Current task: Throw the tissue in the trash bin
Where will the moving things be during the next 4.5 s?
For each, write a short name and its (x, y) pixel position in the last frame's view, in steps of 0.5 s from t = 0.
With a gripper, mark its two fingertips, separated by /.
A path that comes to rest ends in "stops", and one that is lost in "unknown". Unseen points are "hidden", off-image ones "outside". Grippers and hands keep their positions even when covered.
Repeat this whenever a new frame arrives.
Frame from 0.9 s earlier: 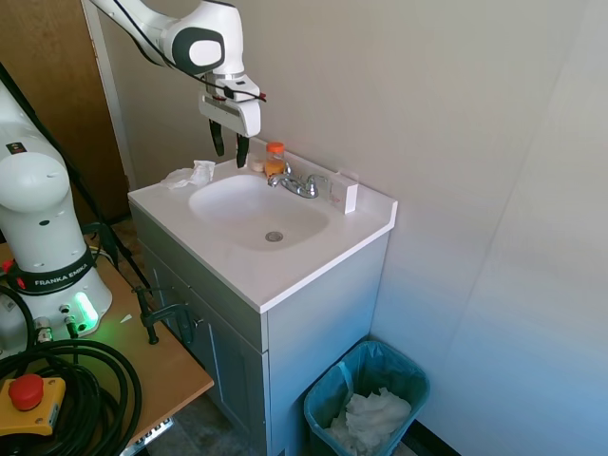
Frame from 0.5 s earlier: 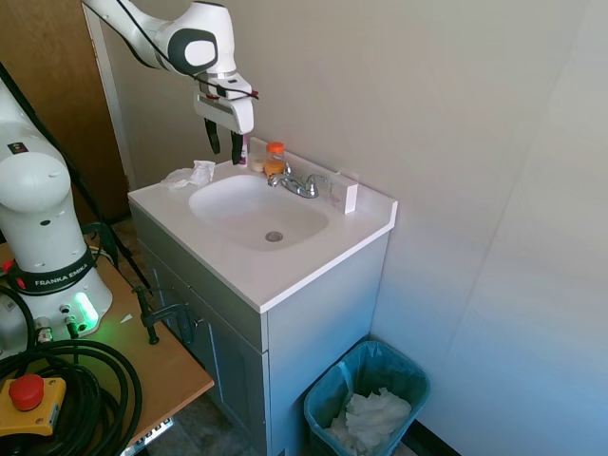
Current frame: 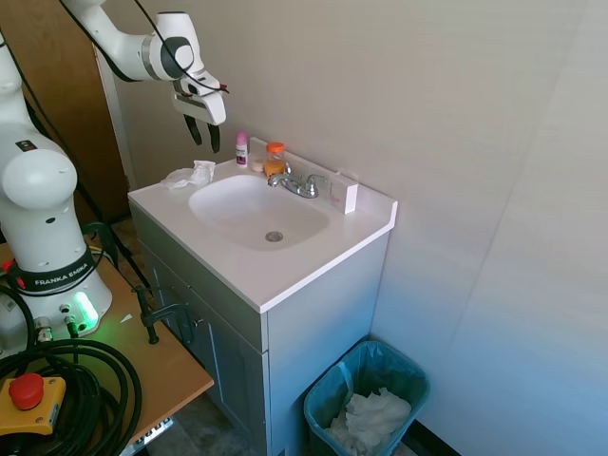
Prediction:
crumpled white tissue: (191, 175) (191, 175) (192, 175) (196, 169) (207, 155) (246, 119) (329, 131) (393, 207) (408, 273) (411, 285)
white robot gripper with black fingers: (199, 144)/(216, 152) (191, 167)/(207, 172) (193, 174)/(208, 182) (198, 169)/(208, 175) (209, 153)/(213, 157) (248, 118)/(250, 120) (326, 133)/(328, 136) (386, 210)/(388, 214) (404, 276)/(407, 280) (412, 288)/(415, 293)

